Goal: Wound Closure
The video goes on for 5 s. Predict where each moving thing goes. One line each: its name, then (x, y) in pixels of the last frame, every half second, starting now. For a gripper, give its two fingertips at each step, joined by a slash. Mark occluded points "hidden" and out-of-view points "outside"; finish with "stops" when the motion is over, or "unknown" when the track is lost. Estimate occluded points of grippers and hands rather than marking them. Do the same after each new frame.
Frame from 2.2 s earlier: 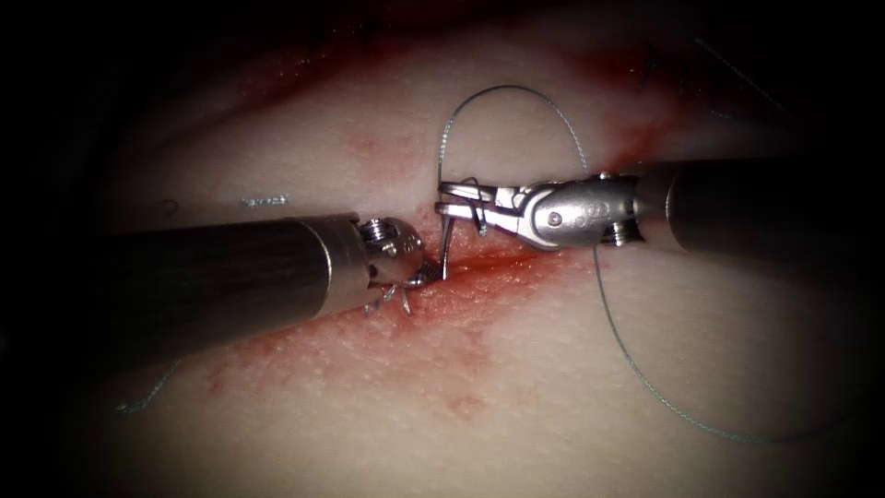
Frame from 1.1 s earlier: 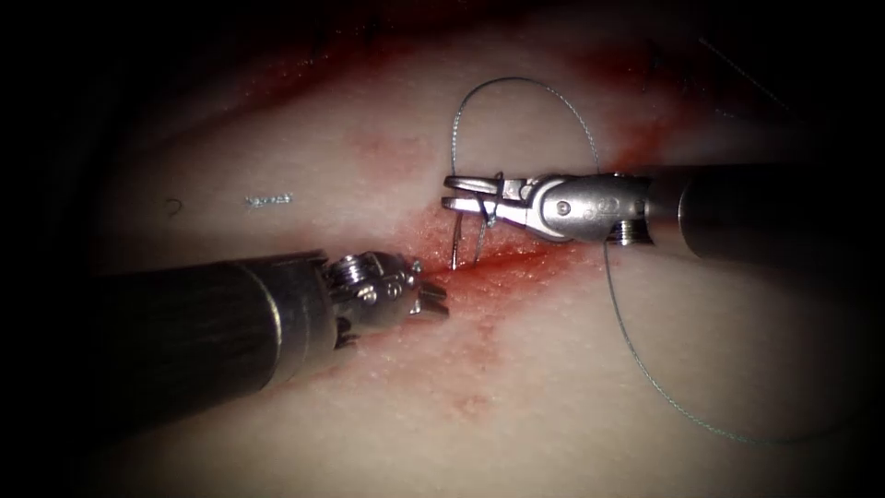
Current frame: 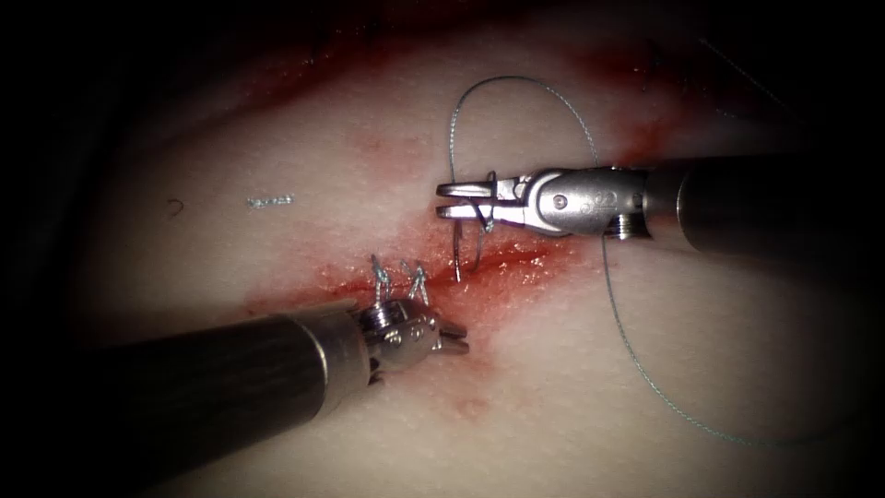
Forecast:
curved suture needle: (459, 232) (456, 236) (455, 241) (449, 252) (463, 297) (469, 304) (467, 278) (455, 265) (455, 266) (455, 264) (460, 270)
left gripper: (466, 332)/(469, 349) (468, 338)/(470, 353) (470, 342)/(472, 356) (445, 349)/(447, 364) (440, 350)/(441, 365) (443, 348)/(444, 367) (463, 332)/(464, 365) (489, 308)/(491, 354) (509, 296)/(517, 339) (494, 288)/(507, 332) (506, 303)/(512, 322)
right gripper: (437, 191)/(437, 212) (426, 199)/(427, 220) (413, 201)/(415, 221) (411, 219)/(411, 235) (427, 274)/(431, 288) (436, 289)/(444, 311) (484, 252)/(496, 287) (545, 229)/(562, 266) (550, 228)/(566, 270) (549, 221)/(559, 264) (550, 228)/(553, 257)

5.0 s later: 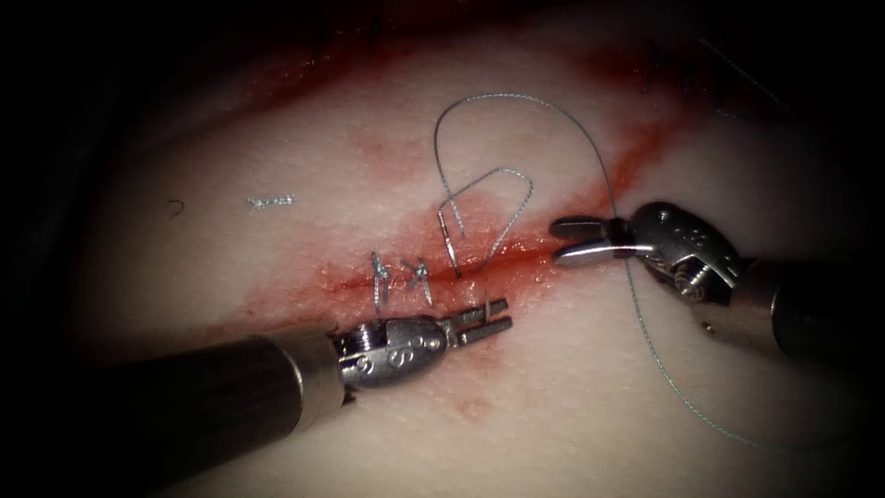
curved suture needle: (460, 270) (478, 302) (486, 367) (441, 419) (409, 451) (374, 425) (287, 307) (207, 255) (165, 226) (169, 194) (168, 166)
long green suture thread: (603, 250) (608, 249) (610, 254) (610, 264) (606, 271) (599, 274) (545, 298) (493, 281) (458, 257) (460, 243) (477, 243)
left gripper: (506, 303)/(512, 322) (516, 329)/(519, 347) (525, 409)/(525, 430) (481, 470)/(478, 482) (424, 495)/(421, 496) (411, 480)/(406, 496) (334, 351)/(334, 378) (253, 290)/(255, 319) (213, 256)/(216, 283) (220, 220)/(225, 245) (220, 190)/(227, 213)
right gripper: (550, 228)/(553, 257) (549, 221)/(559, 281) (537, 250)/(551, 317) (499, 271)/(516, 342) (465, 285)/(474, 320) (484, 293)/(485, 304) (467, 421)/(470, 433) (465, 369)/(475, 421) (467, 298)/(477, 368) (467, 299)/(470, 333) (447, 370)/(449, 377)

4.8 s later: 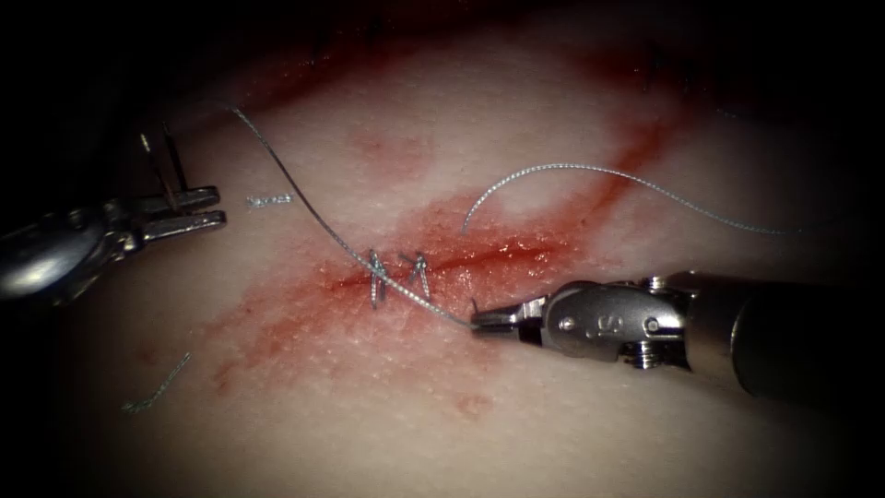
curved suture needle: (166, 170) (172, 159) (161, 153) (164, 146) (172, 142) stops
long green suture thread: (477, 235) (477, 255) (465, 238) (456, 217) (456, 214) (456, 214) (456, 211) (456, 236) (423, 264) (409, 281) (408, 284)
left gripper: (219, 195)/(225, 219) (222, 183)/(230, 206) (208, 165)/(216, 187) (210, 162)/(219, 183) (219, 166)/(228, 187) stops
right gripper: (472, 318)/(473, 329) (411, 447)/(414, 450) (426, 402)/(442, 451) (465, 294)/(480, 365) (471, 278)/(474, 302) (476, 264)/(484, 321) (466, 282)/(469, 303) (450, 372)/(452, 384) outside (408, 421)/(445, 496) (448, 344)/(480, 414)

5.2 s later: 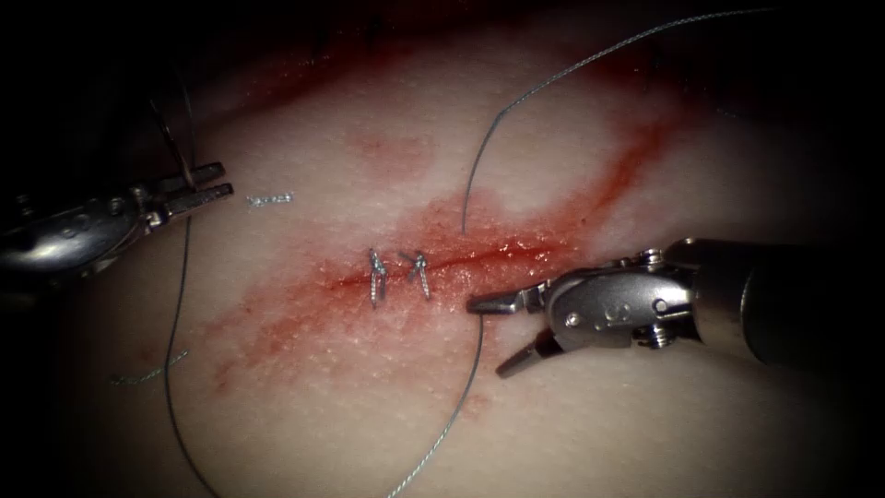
long green suture thread: (408, 284) (401, 284) (366, 297) (353, 304) (387, 304) (393, 304) (400, 304) (410, 318) (420, 331) (424, 332) (427, 332)
right gripper: (467, 306)/(498, 372) (470, 293)/(473, 306) (469, 379)/(474, 391) (425, 496)/(431, 496) (425, 353)/(470, 427) (436, 321)/(474, 390) (447, 290)/(478, 353) (459, 352)/(464, 366) (453, 400)/(461, 416) (464, 309)/(460, 335) (479, 186)/(460, 225)

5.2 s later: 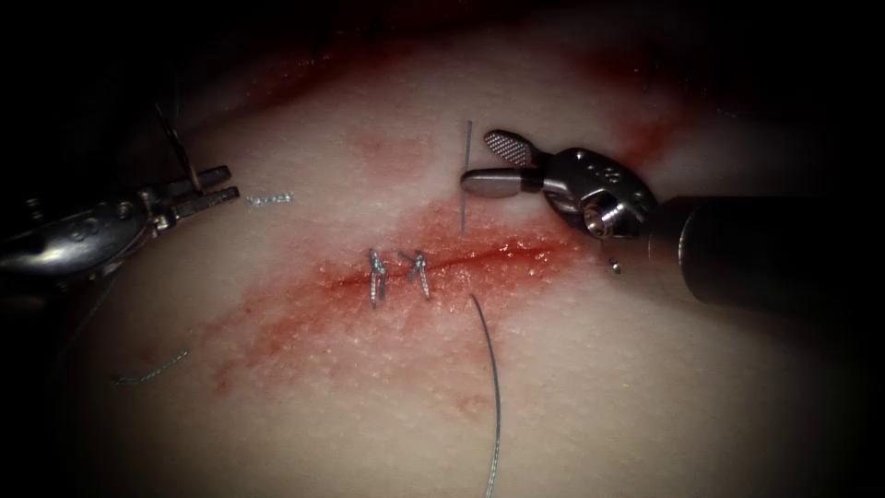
curved suture needle: (180, 149) (175, 149) (170, 162) (234, 212) stops
long green suture thread: (429, 332) (446, 332) (445, 325) (422, 304) (422, 304) (422, 304) (422, 304) (422, 304) (422, 305) (418, 308) (401, 315)
left gripper: (228, 172)/(238, 192) (222, 169)/(231, 189) (208, 174)/(216, 201) (217, 201)/(230, 266) (259, 202)/(267, 300) (454, 285)/(431, 369) (521, 389)/(494, 450) (555, 466)/(527, 496) (522, 477)/(509, 491) (509, 439)/(500, 453) (515, 396)/(507, 411)
right gripper: (485, 137)/(460, 181) (460, 161)/(455, 178) (455, 155)/(453, 175) (506, 130)/(501, 198) (579, 102)/(574, 172) (607, 127)/(602, 195) (605, 137)/(602, 206) (604, 144)/(601, 214) (596, 159)/(594, 231) (563, 215)/(571, 294) (527, 247)/(542, 325)

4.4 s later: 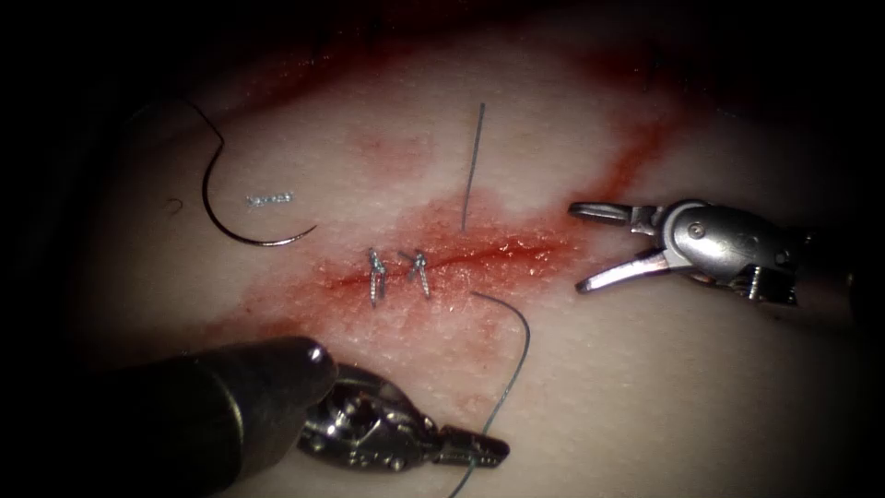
long green suture thread: (422, 307) (404, 314) (387, 321) (371, 321) (357, 318) (354, 313) stops
left gripper: (507, 448)/(499, 462) (514, 405)/(505, 419) (520, 361)/(512, 376) (521, 338)/(496, 385) (480, 306)/(440, 407) (431, 359)/(400, 431) (400, 395)/(375, 448) (386, 419)/(364, 461) (391, 445)/(373, 477) (402, 451)/(365, 495) (400, 450)/(379, 478)
right gripper: (570, 209)/(577, 288) (534, 241)/(548, 319) (498, 273)/(519, 350) (496, 304)/(501, 318) (514, 285)/(519, 297) (528, 261)/(531, 274) (535, 237)/(538, 249) (535, 217)/(538, 229) (530, 214)/(533, 226) stops

